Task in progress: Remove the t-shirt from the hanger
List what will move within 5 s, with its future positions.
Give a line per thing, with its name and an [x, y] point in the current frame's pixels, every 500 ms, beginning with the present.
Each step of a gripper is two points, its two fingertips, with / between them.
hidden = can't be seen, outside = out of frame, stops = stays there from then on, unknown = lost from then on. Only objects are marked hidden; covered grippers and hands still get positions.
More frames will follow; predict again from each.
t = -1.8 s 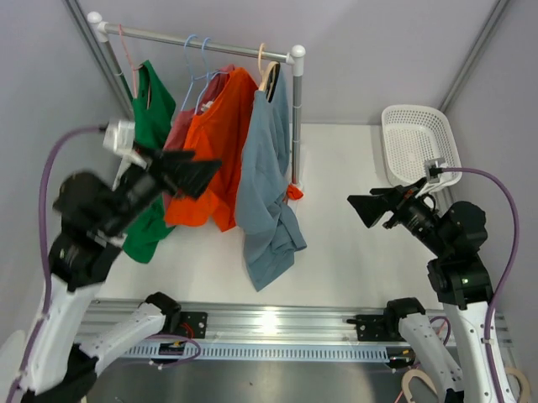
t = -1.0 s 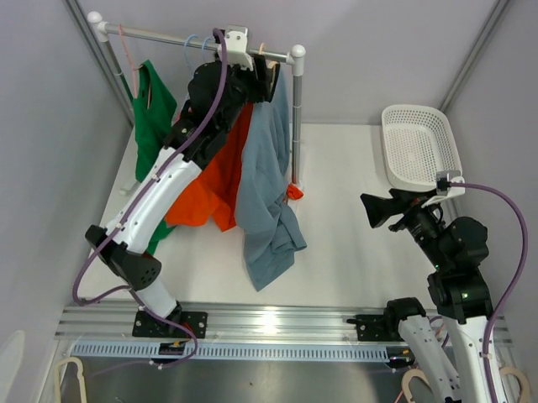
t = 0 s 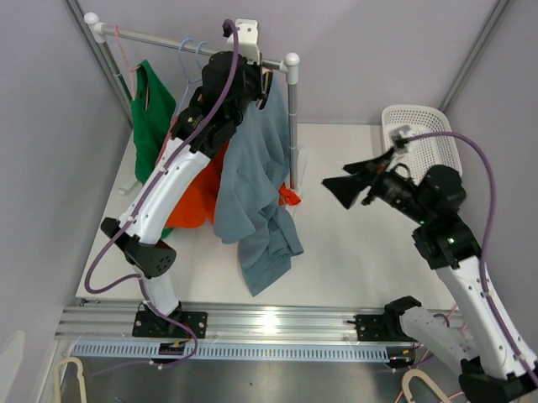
blue-grey t-shirt: [258, 186] [251, 220] [259, 196] [265, 175] [264, 176] [263, 177] [262, 176] [261, 174] [261, 175] [259, 170] [255, 171]
beige plastic hanger: [256, 99] hidden hidden [264, 95] [265, 96] [266, 98] [264, 98] [260, 97] [256, 97] [250, 89] [245, 91]
orange t-shirt: [221, 160] [216, 166] [226, 160] [234, 155] stops
blue wire hanger: [206, 102] [197, 112] hidden hidden hidden hidden hidden hidden hidden hidden hidden
dusty pink t-shirt: [193, 143] [183, 151] hidden hidden hidden [210, 144] stops
blue wire hanger: [190, 99] [182, 107] [198, 100] [210, 95] [211, 96] [211, 96] [212, 97] [211, 97] [211, 97] [211, 97] hidden
metal clothes rack: [203, 108] [199, 116] [211, 109] [221, 105] stops
robot's left gripper: [256, 70]/[256, 70] [242, 84]/[242, 84] [263, 68]/[263, 68] [266, 61]/[266, 61] [270, 62]/[270, 62] [271, 60]/[271, 60] [270, 63]/[277, 64] [262, 71]/[269, 72] [257, 74]/[263, 75] [257, 72]/[257, 72] [248, 72]/[248, 72]
robot's right gripper: [322, 179]/[343, 166] [234, 224]/[245, 196] [248, 194]/[269, 173] [271, 175]/[295, 161] [271, 174]/[296, 161] [274, 176]/[299, 164] [278, 177]/[303, 164] [280, 179]/[305, 168] [280, 180]/[305, 169] [280, 183]/[305, 172] [269, 195]/[291, 179]

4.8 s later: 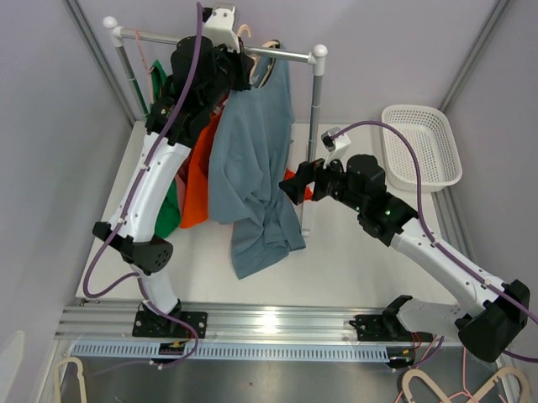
blue-grey t-shirt: [256, 165] [254, 185] [251, 205] [242, 212] [233, 199] [245, 214] [271, 211] [319, 176] [415, 146] [417, 160] [414, 177]
beige plastic hanger: [247, 81] [240, 108] [233, 136] [216, 149] [186, 163] [169, 213] [166, 266] [171, 279] [181, 256] [210, 193] [229, 128]
robot's left gripper: [251, 61]/[251, 61] [232, 99]/[232, 99] [231, 107]/[231, 107] [238, 115]/[238, 115] [165, 112]/[165, 112] [190, 137]/[190, 137] [156, 241]/[156, 241] [179, 248]/[179, 248] [192, 223]/[192, 223] [220, 162]/[220, 162] [231, 74]/[231, 74]
robot's right gripper: [280, 183]/[304, 172] [232, 235]/[246, 207] [210, 275]/[210, 275] [230, 316]/[230, 316] [262, 278]/[262, 278] [264, 290]/[264, 290] [298, 217]/[298, 217] [380, 50]/[380, 50] outside [442, 57]/[442, 57] [391, 157]/[410, 175]

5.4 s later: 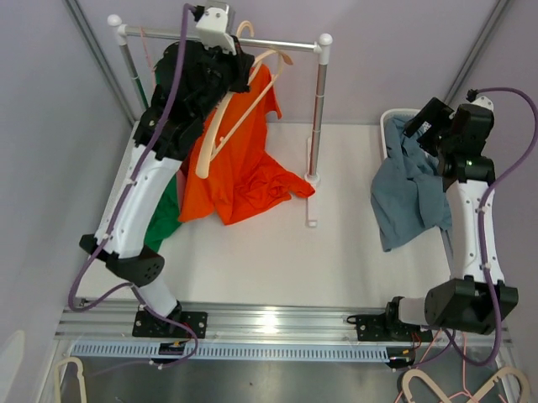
blue-grey t-shirt: [414, 182] [415, 182] [415, 182] [415, 182] [415, 182] [415, 181] [416, 167] [424, 165] stops
beige plastic hanger: [240, 99] [260, 98] [273, 97] [275, 99] [278, 102] stops
robot's left gripper: [252, 57]/[252, 57] [277, 63]/[277, 63] [286, 58]/[286, 58] [292, 63]/[293, 64] [292, 64]/[296, 65] [271, 54]/[291, 58] [252, 50]/[279, 56] [218, 60]/[252, 65] [207, 74]/[238, 76] [221, 78]/[246, 80] [229, 73]/[236, 73]
robot's right gripper: [408, 125]/[433, 143] [391, 150]/[420, 164] [380, 200]/[410, 214] [377, 218]/[403, 230] [386, 222]/[394, 226] [388, 221]/[388, 221] [411, 156]/[411, 156] [427, 101]/[445, 118] [413, 126]/[439, 144] [398, 156]/[424, 172] [397, 158]/[423, 173]

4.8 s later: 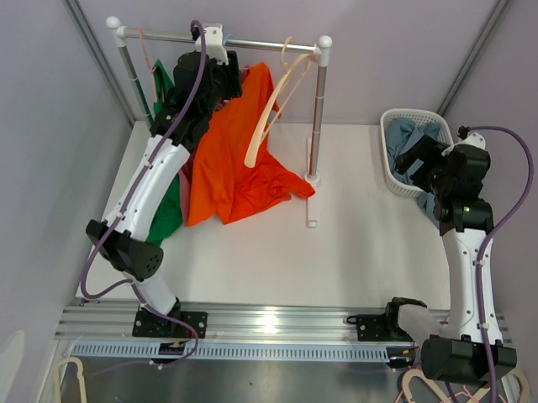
orange t-shirt: [240, 154] [245, 154] [245, 153] [239, 153] [237, 172] [241, 199] [242, 217] [236, 226] [230, 239] [240, 243] [249, 246]
blue wire hanger: [230, 96] [232, 96] [232, 95] [219, 89] [215, 104] [220, 142] [226, 159] [216, 170] [205, 186] [184, 206] [158, 228]
robot's left gripper: [224, 73]/[240, 74] [233, 70]/[233, 70] [235, 68]/[235, 68] [228, 61]/[228, 61] [209, 76]/[209, 76] [218, 124]/[218, 124] [222, 125]/[222, 125] [209, 155]/[209, 155] [205, 156]/[205, 156] [200, 132]/[200, 132] [178, 179]/[178, 179]
robot's right gripper: [398, 158]/[424, 173] [397, 158]/[424, 173] [398, 159]/[424, 173] [368, 162]/[395, 165] [289, 227]/[306, 203] [215, 259]/[231, 230] [209, 281]/[209, 281] [260, 266]/[260, 266] [220, 311]/[220, 311] [229, 325]/[229, 325] [272, 261]/[272, 261]

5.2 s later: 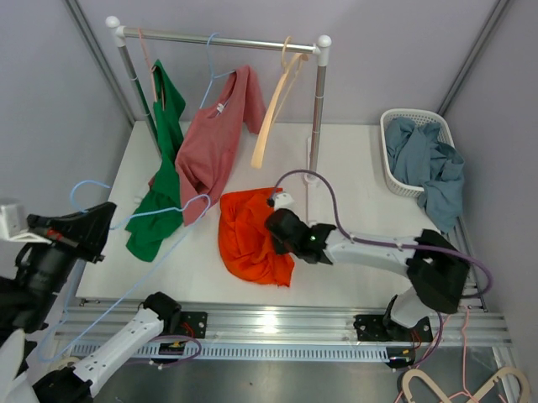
orange t-shirt: [254, 237] [243, 239] [329, 215] [432, 117] [433, 166] [434, 181] stops
blue wire hanger: [119, 256] [147, 224] [178, 164] [201, 123] [217, 108] [235, 96] [257, 84] [269, 97] [269, 101] [267, 102] [255, 102]
robot's left gripper: [116, 200]/[116, 200] [144, 170]/[144, 170] [188, 107]/[188, 107] [214, 82]/[214, 82] [229, 60]/[229, 60] [239, 34]/[239, 34] [267, 37]/[267, 37] [273, 61]/[273, 61] [279, 67]/[279, 67] [285, 69]/[285, 69] [271, 63]/[271, 63]
robot's right gripper: [274, 242]/[276, 241] [216, 249]/[240, 236] [304, 245]/[305, 245] [488, 80]/[489, 81] [425, 148]/[444, 170] [426, 136]/[447, 157] [424, 132]/[446, 153] [421, 131]/[443, 152] [417, 134]/[439, 154] stops

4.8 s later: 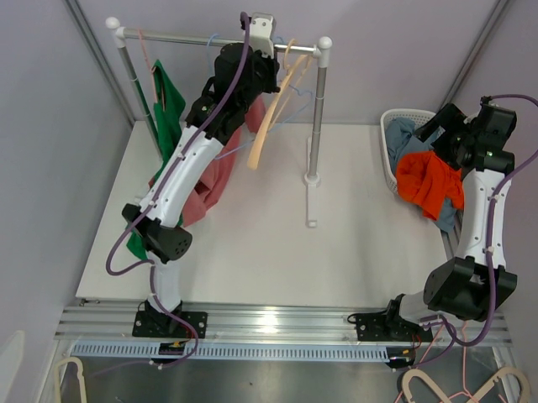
beige plastic hanger: [281, 102] [266, 99] [271, 100] [271, 99] [270, 103] [273, 107] [302, 110] [314, 112] [313, 109] [304, 110] [298, 104]
blue wire hanger: [264, 103] [241, 99] [227, 93] [235, 101] [251, 107] [262, 109] [281, 110] [304, 112] [306, 110] [300, 111] [295, 107]
robot's left gripper: [278, 66]/[278, 66] [255, 60]/[255, 60] [228, 51]/[228, 51] [238, 62]/[238, 62] [257, 68]/[257, 68] [271, 70]/[271, 70] [295, 69]/[308, 72] [277, 63]/[302, 69] [174, 58]/[213, 57] [201, 79]/[226, 79] [211, 66]/[211, 66]
robot's right gripper: [415, 133]/[438, 152] [414, 132]/[437, 151] [412, 131]/[435, 150] [411, 131]/[434, 150] [411, 131]/[434, 150] [410, 133]/[433, 151] [410, 133]/[433, 151] [410, 133]/[433, 151] [407, 135]/[430, 153] [405, 138]/[428, 155] [402, 138]/[425, 155]

